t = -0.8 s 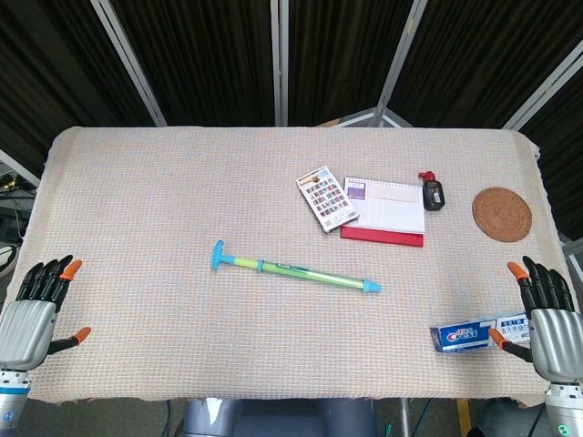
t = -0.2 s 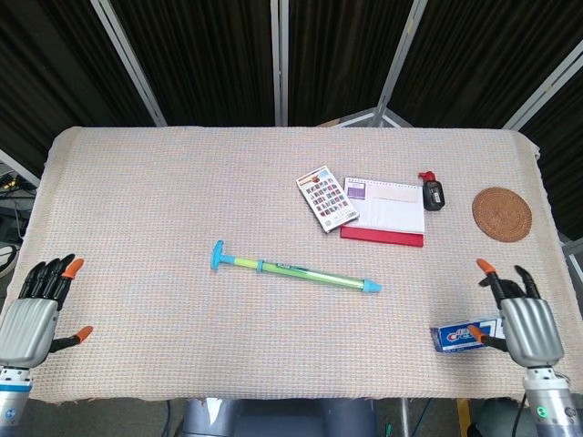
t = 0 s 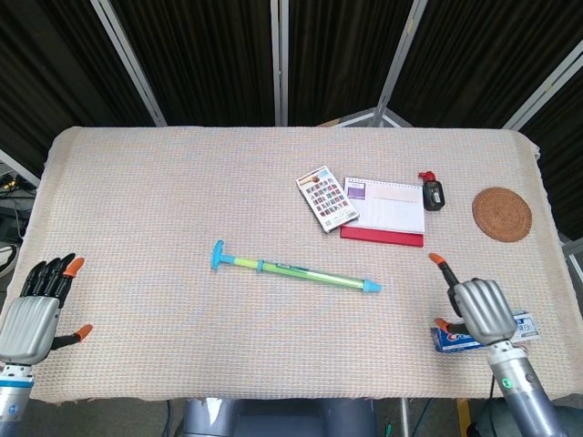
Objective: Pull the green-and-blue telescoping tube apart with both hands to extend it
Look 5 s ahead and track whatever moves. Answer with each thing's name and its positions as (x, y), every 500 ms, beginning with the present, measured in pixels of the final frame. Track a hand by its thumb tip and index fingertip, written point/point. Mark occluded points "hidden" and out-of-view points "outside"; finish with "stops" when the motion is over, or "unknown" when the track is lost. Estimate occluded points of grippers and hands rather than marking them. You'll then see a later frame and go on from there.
green-and-blue telescoping tube: (295, 271) (295, 271) (295, 271) (294, 272) (294, 275) (293, 278) (290, 281) (289, 281) (289, 281) (289, 279) (289, 270)
left robot hand: (91, 326)/(83, 259) (91, 323)/(86, 258) (93, 321)/(87, 257) (94, 320)/(88, 255) (114, 304)/(114, 251) (169, 279)/(177, 249) (213, 278)/(222, 256) (223, 281)/(231, 263) (223, 281)/(228, 269) (219, 279)/(224, 268) (203, 272)/(207, 261)
right robot hand: (436, 320)/(431, 255) (370, 305)/(358, 267) (360, 299)/(351, 271) (351, 294)/(346, 275) (348, 293)/(345, 277) (347, 295)/(344, 279) (345, 296)/(341, 281) (343, 296)/(340, 281) (343, 295)/(340, 281) (346, 292)/(344, 277) (364, 282)/(363, 266)

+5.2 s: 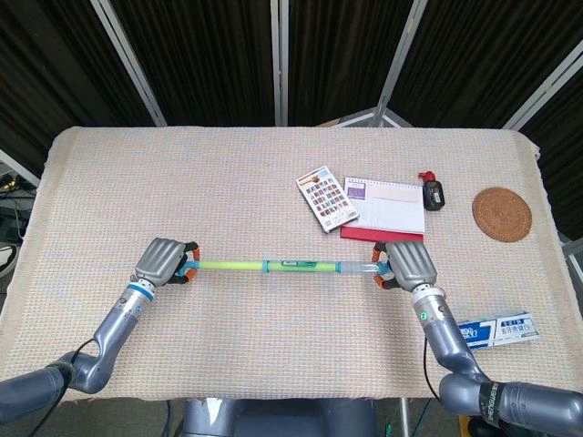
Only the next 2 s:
green-and-blue telescoping tube: (289, 266) (293, 259) (296, 255) (274, 261) (270, 261)
left robot hand: (194, 269)/(197, 259) (179, 266)/(179, 256) (164, 263)/(165, 253) (158, 275)/(165, 240) (143, 270)/(141, 214)
right robot hand: (375, 277)/(374, 260) (398, 267)/(398, 251) (415, 260)/(417, 244) (421, 267)/(420, 221) (431, 276)/(434, 215)

